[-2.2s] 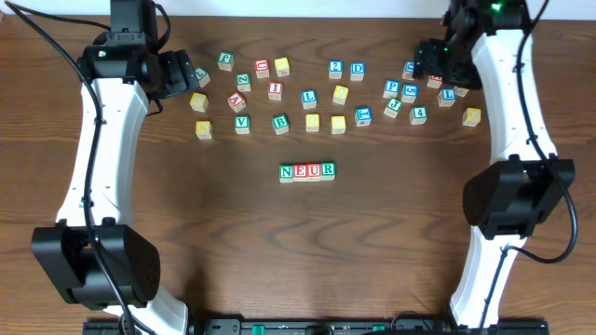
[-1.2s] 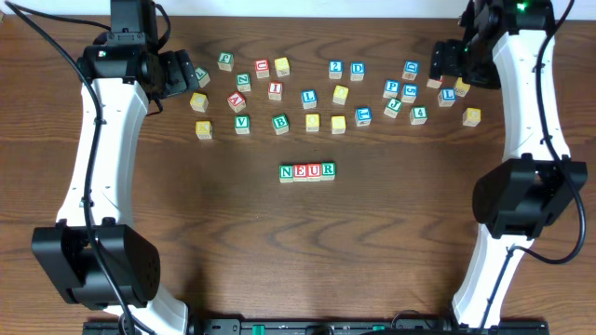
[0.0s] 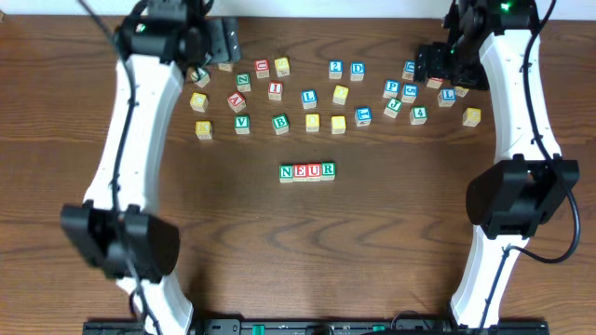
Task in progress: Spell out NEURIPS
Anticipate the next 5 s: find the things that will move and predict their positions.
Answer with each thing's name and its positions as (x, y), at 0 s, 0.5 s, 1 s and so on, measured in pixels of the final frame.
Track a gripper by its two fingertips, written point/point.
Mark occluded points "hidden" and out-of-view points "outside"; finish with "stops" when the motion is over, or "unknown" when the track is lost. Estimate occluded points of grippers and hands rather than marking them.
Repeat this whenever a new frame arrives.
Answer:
robot's left gripper: (191, 44)/(235, 39) (237, 68)/(272, 67) (265, 75)/(298, 76) (269, 83)/(297, 84) (270, 85)/(296, 86) (271, 82)/(297, 83) (274, 88)/(293, 89) (278, 88)/(290, 89) (277, 78)/(288, 78) (289, 78)/(302, 79) (344, 130)/(358, 132)
robot's right gripper: (416, 78)/(460, 84) (416, 81)/(461, 87) (417, 81)/(461, 87) (417, 81)/(461, 87) (417, 81)/(460, 87) (417, 81)/(460, 87) (417, 81)/(462, 87) (417, 81)/(462, 87) (417, 81)/(463, 87) (432, 79)/(478, 87) (454, 79)/(500, 90)

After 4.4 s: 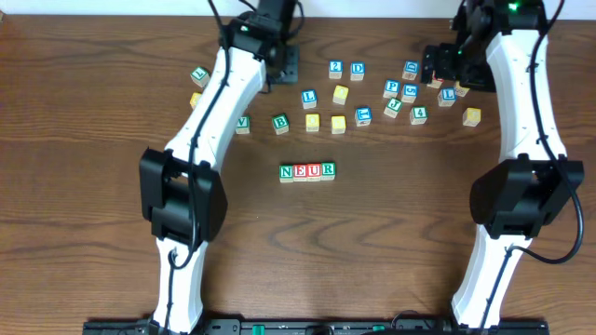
robot's left gripper: (280, 68)/(293, 69) (334, 123)/(347, 125) (358, 149)/(371, 151) (356, 159)/(368, 159) (353, 163)/(368, 164) (353, 163)/(368, 164) (348, 134)/(365, 136) (247, 87)/(266, 84) (175, 97)/(193, 90) (178, 99)/(195, 92) (179, 100)/(197, 93)
robot's right gripper: (425, 79)/(471, 86) (453, 78)/(499, 90) (454, 79)/(500, 91) (454, 80)/(500, 91) (454, 80)/(500, 92) (454, 81)/(500, 92) (454, 82)/(499, 93) (417, 85)/(458, 90) (366, 110)/(386, 108) (352, 144)/(353, 144) (349, 155)/(349, 155)

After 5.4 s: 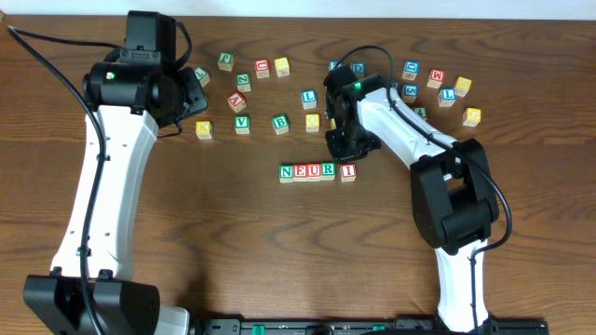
robot's right gripper: (347, 160)/(347, 160) (354, 156)/(354, 156) (354, 183)/(354, 183) (350, 178)/(350, 178) (349, 172)/(349, 172) (367, 160)/(367, 160) (361, 169)/(361, 169) (357, 168)/(357, 168) (353, 170)/(353, 170) (350, 169)/(350, 169) (351, 171)/(357, 171)

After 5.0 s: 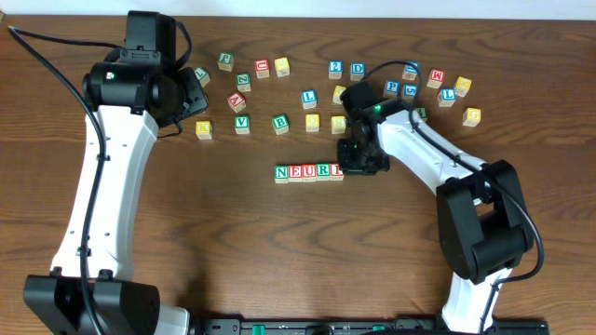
robot's right gripper: (349, 171)/(355, 171) (365, 134)/(378, 135) (359, 104)/(382, 105) (356, 102)/(381, 102) (354, 100)/(382, 100) (352, 99)/(384, 100) (362, 85)/(397, 87) (383, 52)/(418, 55) (382, 59)/(412, 62) (382, 73)/(409, 77) (383, 77)/(404, 80)

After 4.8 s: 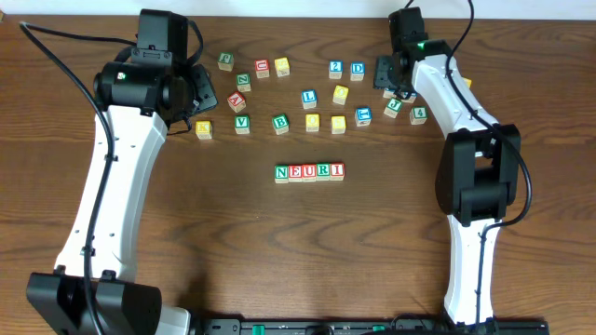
blue P block: (391, 88) (391, 88) (391, 88) (392, 90) (394, 92) (394, 112) (395, 132) (383, 151) (363, 163) (357, 168) (358, 170)
robot's right gripper: (382, 78)/(405, 81) (384, 73)/(402, 76) (386, 78)/(405, 82) (391, 84)/(403, 86) (393, 86)/(401, 87) (403, 64)/(413, 66) (398, 117)/(408, 119) (378, 149)/(387, 150) (355, 160)/(364, 160) (352, 162)/(361, 162) (353, 165)/(361, 165)

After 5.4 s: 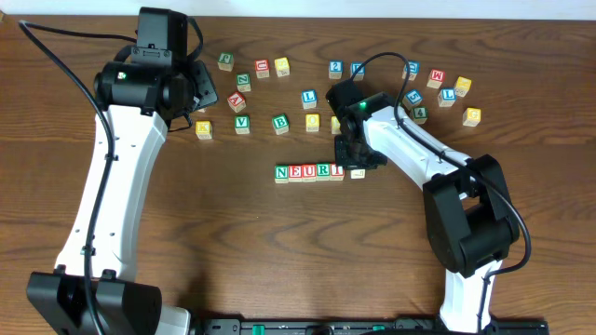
robot's right gripper: (352, 164)/(362, 164) (351, 164)/(363, 164) (351, 164)/(363, 164) (358, 147)/(369, 147) (373, 143)/(385, 144) (369, 156)/(380, 158) (366, 152)/(377, 154) (363, 157)/(373, 158) (368, 160)/(377, 161) (377, 167)/(387, 168) (369, 169)/(378, 170)

